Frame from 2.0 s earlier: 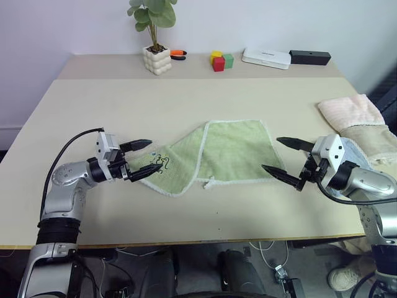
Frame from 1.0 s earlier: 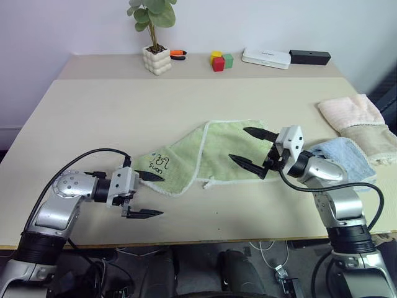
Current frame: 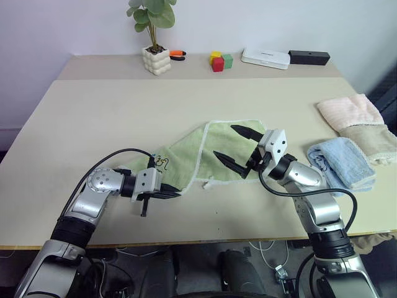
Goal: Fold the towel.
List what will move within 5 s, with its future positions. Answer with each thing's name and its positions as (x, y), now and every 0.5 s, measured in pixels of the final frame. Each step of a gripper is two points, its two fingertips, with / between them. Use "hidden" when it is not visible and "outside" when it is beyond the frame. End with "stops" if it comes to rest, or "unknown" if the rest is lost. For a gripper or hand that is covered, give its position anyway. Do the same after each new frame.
green towel: (209, 157) (210, 155) (207, 155) (207, 155) (200, 146) (193, 136) (185, 113) (187, 124) (189, 136) stops
left gripper: (181, 191)/(181, 194) (148, 156)/(150, 159) (141, 159)/(143, 162) (145, 158)/(147, 161) (134, 133)/(136, 136) (122, 109)/(125, 111) (112, 83)/(114, 85) (114, 113)/(117, 115) (117, 143)/(119, 145) (120, 144)/(122, 147) (123, 145)/(125, 147)
right gripper: (230, 125)/(213, 151) (263, 109)/(239, 114) (268, 117)/(244, 116) (251, 119)/(246, 120) (250, 105)/(246, 107) (249, 91)/(245, 93) (252, 71)/(247, 74) (253, 101)/(243, 114) (255, 131)/(240, 154) (257, 128)/(246, 157) (251, 153)/(252, 157)

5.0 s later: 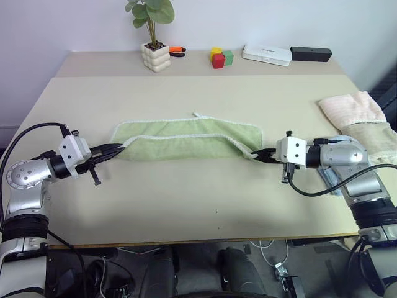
green towel: (188, 139) (189, 142) (188, 144) (187, 149) (186, 154) stops
left gripper: (123, 145)/(125, 147) (118, 143)/(120, 147) (116, 137)/(118, 139) (109, 145)/(111, 148) (102, 153)/(104, 156) (104, 140)/(107, 143) (106, 130)/(109, 132) (111, 129)/(115, 134) (101, 125)/(116, 135) (104, 111)/(117, 114) (138, 123)/(141, 123)
right gripper: (251, 153)/(252, 157) (259, 158)/(260, 162) (257, 148)/(256, 152) (264, 157)/(263, 161) (272, 165)/(270, 169) (269, 153)/(267, 157) (267, 138)/(265, 142) (262, 141)/(258, 148) (268, 134)/(255, 151) (258, 118)/(247, 129) (240, 128)/(237, 130)

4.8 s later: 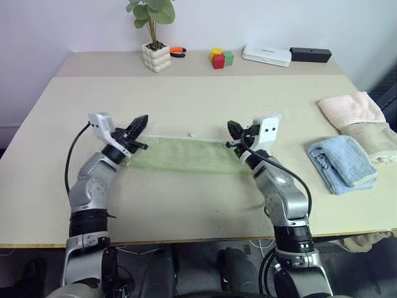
green towel: (184, 155) (185, 155) (185, 156) (185, 156) (185, 156) (185, 156) (184, 156) (191, 154) (197, 152) (187, 152) (180, 151)
left gripper: (146, 115)/(148, 115) (127, 134)/(130, 135) (123, 125)/(137, 133) (137, 132)/(147, 150) (151, 139)/(156, 161) (151, 141)/(156, 164) (149, 141)/(155, 164) (148, 139)/(155, 162) (148, 137)/(154, 160) (144, 138)/(151, 162) (140, 140)/(148, 165)
right gripper: (231, 120)/(228, 122) (254, 140)/(251, 142) (269, 130)/(254, 126) (271, 148)/(265, 151) (266, 162)/(272, 177) (259, 159)/(269, 178) (262, 155)/(264, 160) (265, 145)/(265, 148) (268, 135)/(266, 137) (227, 141)/(225, 143) (195, 153)/(194, 155)

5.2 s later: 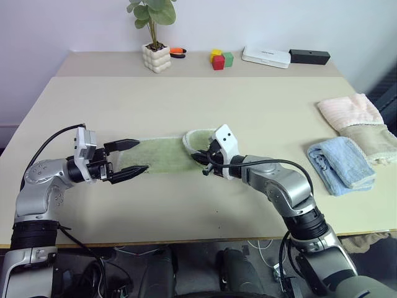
green towel: (179, 151) (178, 152) (177, 153) (177, 153) (177, 153) (177, 153) (177, 153) (179, 154) (181, 154) (189, 152) (208, 147)
left gripper: (140, 142)/(149, 166) (140, 141)/(150, 166) (142, 140)/(151, 165) (145, 140)/(154, 165) (146, 139)/(155, 164) (136, 134)/(148, 150) (125, 160)/(123, 163) (129, 156)/(124, 168) (133, 156)/(131, 160) (148, 146)/(147, 149) (215, 147)/(214, 148)
right gripper: (192, 153)/(190, 155) (187, 151)/(180, 159) (197, 140)/(184, 153) (203, 139)/(196, 145) (205, 139)/(203, 141) (210, 115)/(192, 135) (215, 132)/(205, 163) (208, 134)/(198, 165) (210, 134)/(199, 163) (238, 131)/(225, 157) (261, 137)/(246, 162)

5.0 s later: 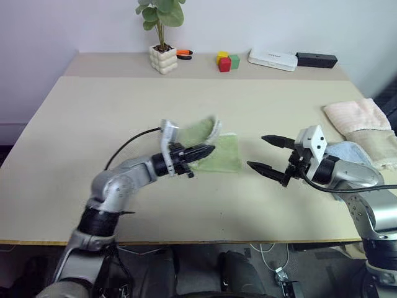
green towel: (208, 147) (215, 150) (217, 151) (218, 151) (218, 151) (217, 152) (214, 151) (213, 151) (213, 151) (216, 151) (222, 151)
left gripper: (215, 147)/(214, 148) (238, 158)/(237, 160) (227, 145)/(230, 148) (212, 125)/(220, 129) (212, 123)/(215, 124) (203, 135)/(206, 136) (203, 130)/(213, 133) (190, 135)/(197, 140) (176, 148)/(173, 152) (194, 152)/(187, 159) (207, 151)/(202, 158)
right gripper: (261, 137)/(246, 162) (277, 144)/(259, 169) (269, 132)/(253, 149) (259, 114)/(245, 123) (225, 119)/(221, 120) (242, 140)/(239, 142) (252, 133)/(239, 135) (259, 122)/(241, 133) (252, 119)/(236, 141) (247, 122)/(231, 143) (248, 119)/(230, 140)

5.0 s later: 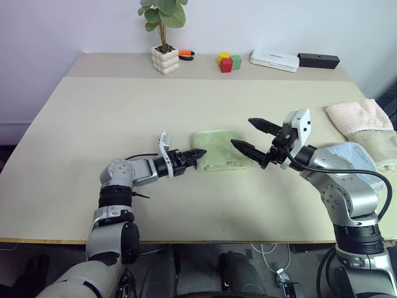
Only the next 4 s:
green towel: (222, 151) (217, 145) (112, 127) (67, 144) (110, 142) (127, 142) stops
left gripper: (207, 151)/(202, 158) (200, 142)/(197, 145) (97, 137)/(99, 140) (75, 154)/(77, 157) (113, 153)/(114, 157) (126, 152)/(128, 160) (133, 150)/(133, 160) (154, 154)/(149, 164) (169, 164)/(164, 171)
right gripper: (248, 119)/(230, 140) (252, 135)/(239, 161) (250, 143)/(240, 171) (242, 140)/(234, 168) (253, 139)/(244, 166) (260, 136)/(249, 162) (260, 134)/(249, 160) (258, 132)/(248, 157) (257, 129)/(246, 154)

